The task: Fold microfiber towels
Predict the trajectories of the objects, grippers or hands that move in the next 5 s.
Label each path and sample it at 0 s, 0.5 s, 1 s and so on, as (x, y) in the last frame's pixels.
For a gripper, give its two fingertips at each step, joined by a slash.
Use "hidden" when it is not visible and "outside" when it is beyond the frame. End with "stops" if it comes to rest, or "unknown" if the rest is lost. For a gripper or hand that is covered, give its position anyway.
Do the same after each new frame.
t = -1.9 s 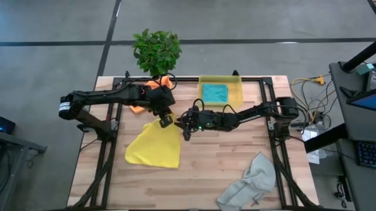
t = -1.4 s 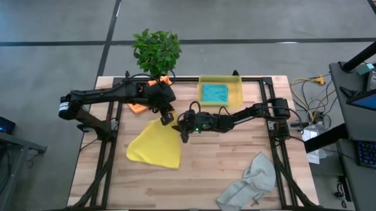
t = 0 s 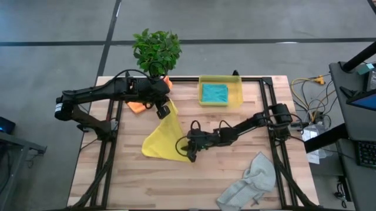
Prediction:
yellow microfiber towel: (164, 139) (167, 138) (169, 137) (185, 134) (194, 122) (198, 102) (200, 94) (200, 121) (198, 139) (198, 145) (198, 148)
robot's left gripper: (169, 99)/(169, 99) (169, 99)/(169, 99) (167, 100)/(167, 100) (162, 100)/(162, 100) (159, 102)/(159, 102) (158, 79)/(158, 79) (161, 90)/(161, 90) (160, 134)/(160, 134) (159, 165)/(159, 165) (157, 168)/(157, 168) (161, 164)/(161, 164)
robot's right gripper: (181, 149)/(182, 147) (186, 158)/(187, 156) (191, 158)/(191, 158) (214, 142)/(214, 142) (239, 126)/(239, 126) (241, 89)/(241, 89) (237, 101)/(237, 101) (237, 141)/(237, 141) (233, 165)/(233, 165) (234, 171)/(234, 171) (234, 170)/(234, 170)

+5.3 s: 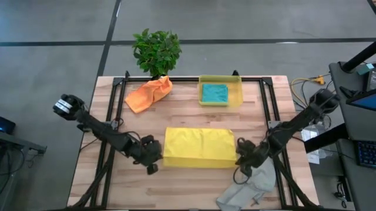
yellow microfiber towel: (200, 148) (200, 147) (200, 145) (200, 143) (200, 141) (200, 140) (200, 139) (200, 139) (199, 140) (197, 144) (197, 148)
robot's left gripper: (163, 157)/(163, 157) (166, 148)/(166, 148) (168, 141)/(168, 141) (168, 135)/(168, 135) (167, 131)/(167, 131) (165, 130)/(165, 130) (164, 125)/(165, 127) (172, 131)/(172, 133) (172, 134)/(172, 134) (169, 145)/(169, 145) (167, 164)/(167, 164)
robot's right gripper: (236, 164)/(236, 164) (234, 154)/(234, 154) (232, 146)/(232, 146) (231, 140)/(231, 140) (231, 135)/(231, 135) (231, 133)/(231, 133) (230, 130)/(231, 129) (225, 135)/(226, 133) (228, 142)/(228, 142) (225, 138)/(225, 138) (224, 130)/(224, 130)

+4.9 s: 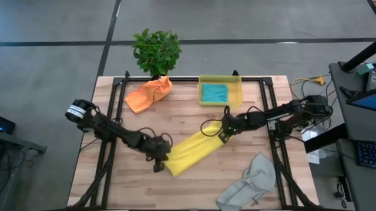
robot's left gripper: (167, 161)/(167, 161) (174, 164)/(174, 164) (194, 133)/(194, 133) (208, 135)/(208, 135) (202, 127)/(202, 127) (202, 132)/(202, 132) (200, 127)/(200, 127) (195, 127)/(195, 127) (189, 128)/(189, 128) (190, 127)/(191, 127) (177, 137)/(177, 137)
robot's right gripper: (224, 131)/(224, 131) (218, 131)/(218, 131) (200, 153)/(200, 153) (187, 169)/(187, 169) (198, 174)/(198, 174) (197, 169)/(197, 169) (190, 169)/(190, 169) (196, 174)/(196, 174) (202, 176)/(202, 176) (192, 157)/(192, 157) (216, 122)/(216, 122)

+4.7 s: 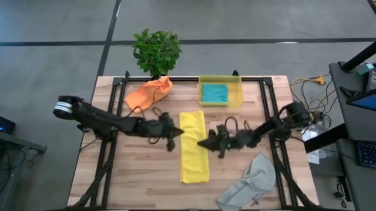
robot's left gripper: (184, 132)/(184, 132) (178, 141)/(178, 141) (183, 166)/(183, 166) (182, 176)/(179, 181) (185, 176)/(179, 183) (184, 176)/(182, 179) (182, 178)/(182, 178) (186, 178)/(186, 178) (189, 174)/(189, 174) (186, 166)/(186, 166) (186, 163)/(186, 163)
robot's right gripper: (198, 142)/(198, 142) (228, 121)/(228, 121) (231, 141)/(231, 141) (230, 143)/(230, 143) (230, 143)/(230, 143) (230, 143)/(230, 143) (230, 148)/(230, 148) (222, 158)/(221, 155) (212, 180)/(209, 171) (211, 182)/(209, 172) (206, 172)/(206, 162)

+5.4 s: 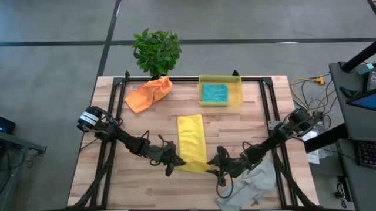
yellow microfiber towel: (192, 145) (192, 147) (193, 154) (193, 150) (193, 147) (193, 144) (193, 142) (192, 139) (190, 136) (191, 133) (191, 133)
robot's left gripper: (186, 163)/(186, 163) (184, 169)/(184, 169) (179, 182)/(179, 182) (180, 164)/(180, 164) (182, 145)/(182, 145) (182, 138)/(182, 138) (182, 134)/(182, 134) (181, 131)/(181, 131) (178, 127)/(178, 127) (176, 118)/(178, 121) (180, 122)/(181, 122)
robot's right gripper: (206, 171)/(206, 165) (207, 174)/(207, 174) (203, 180)/(203, 180) (203, 161)/(203, 161) (203, 144)/(203, 144) (202, 135)/(202, 135) (203, 131)/(203, 130) (200, 128)/(200, 128) (199, 124)/(199, 124) (198, 118)/(199, 114) (198, 127)/(198, 126)

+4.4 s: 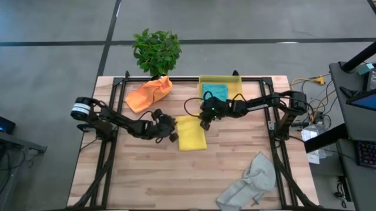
yellow microfiber towel: (191, 133) (191, 133) (191, 133) (191, 137) (190, 142) (190, 142) (190, 142) (189, 142) (188, 141) (188, 140) (191, 141)
robot's left gripper: (176, 119)/(177, 121) (181, 123)/(181, 124) (182, 122)/(182, 122) (183, 144)/(183, 144) (182, 154)/(182, 154) (179, 164)/(178, 166) (182, 157)/(180, 165) (181, 157)/(180, 162) (181, 156)/(180, 161) (178, 155)/(177, 159) (176, 156)/(176, 156)
robot's right gripper: (198, 118)/(199, 115) (198, 127)/(198, 125) (198, 132)/(198, 132) (199, 145)/(199, 145) (197, 152)/(197, 152) (203, 169)/(203, 166) (202, 166)/(200, 158) (204, 165)/(201, 158) (201, 160)/(199, 153) (202, 157)/(200, 150) (202, 156)/(202, 156)

